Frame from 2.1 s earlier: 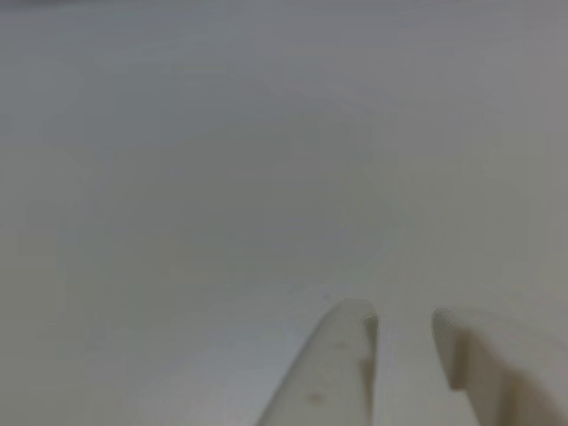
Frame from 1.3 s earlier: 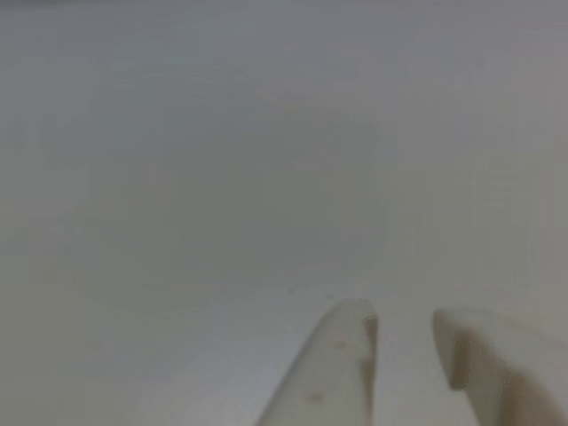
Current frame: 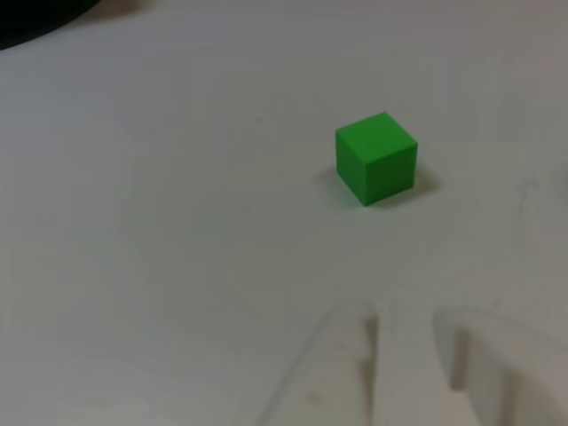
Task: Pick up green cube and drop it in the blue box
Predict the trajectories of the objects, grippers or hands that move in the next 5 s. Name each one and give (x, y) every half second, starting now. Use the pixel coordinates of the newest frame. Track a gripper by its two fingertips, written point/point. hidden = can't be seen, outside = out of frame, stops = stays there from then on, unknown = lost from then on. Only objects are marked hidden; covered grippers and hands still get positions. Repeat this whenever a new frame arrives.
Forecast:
green cube: (376, 159) (369, 135) (367, 195) (370, 269) (386, 366) (378, 322) (369, 267) (359, 212) (360, 211) (363, 213) (370, 214)
white robot gripper: (364, 305)/(441, 314) (364, 305)/(441, 314) (364, 305)/(441, 314) (364, 305)/(441, 314) (364, 305)/(441, 314) (364, 305)/(441, 314) (364, 305)/(441, 314) (364, 305)/(441, 314) (364, 305)/(441, 314) (364, 305)/(454, 313) (364, 305)/(493, 309)

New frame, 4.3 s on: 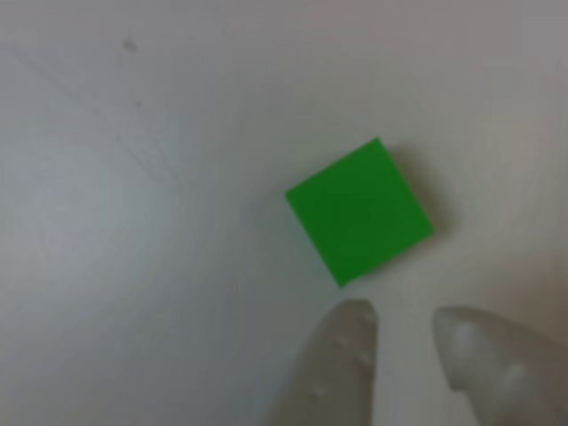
green cube: (360, 212) (368, 213) (375, 215) (386, 210) (414, 182) (455, 177) (488, 209) (517, 250) (565, 289) (566, 302) (529, 272)
white robot gripper: (364, 305)/(441, 314) (364, 305)/(480, 310) (364, 305)/(518, 306) (364, 305)/(551, 303) (364, 305)/(562, 303) (364, 305)/(566, 304) stops

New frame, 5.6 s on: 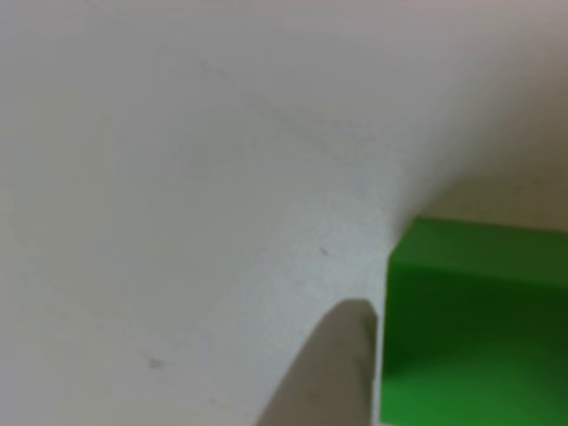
green cube: (499, 330) (499, 332) (495, 335) (484, 342) stops
white robot gripper: (364, 305)/(566, 305) (364, 305)/(566, 304) (364, 305)/(566, 303) (362, 305)/(541, 304) stops

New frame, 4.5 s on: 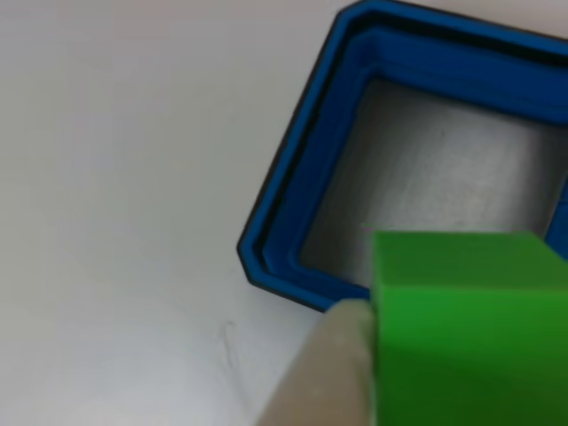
green cube: (484, 342) (484, 342) (484, 342) (484, 342) (477, 337) (419, 298) (312, 248) (310, 287) (360, 360) (375, 346) (348, 237)
white robot gripper: (362, 305)/(540, 304) (362, 305)/(540, 304) (362, 305)/(540, 304) (362, 305)/(540, 304) (362, 305)/(542, 304) (364, 305)/(555, 303) (364, 305)/(566, 303) (364, 305)/(566, 303) (364, 305)/(566, 303) (364, 305)/(566, 303) (364, 305)/(550, 304)

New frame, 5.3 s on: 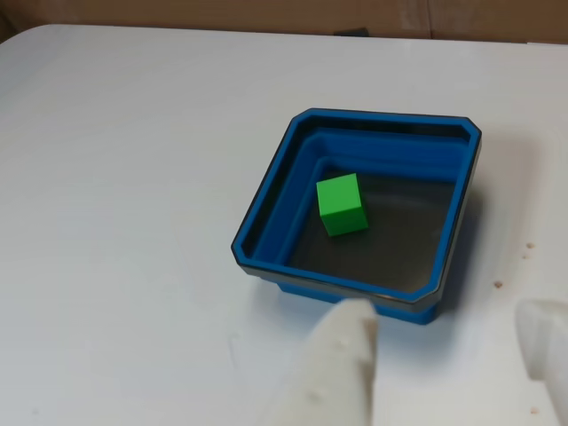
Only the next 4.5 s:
green cube: (342, 205) (314, 114) (290, 3) hidden hidden hidden hidden hidden hidden hidden
white robot gripper: (364, 305)/(524, 306) (364, 305)/(438, 314) (364, 305)/(434, 315) stops

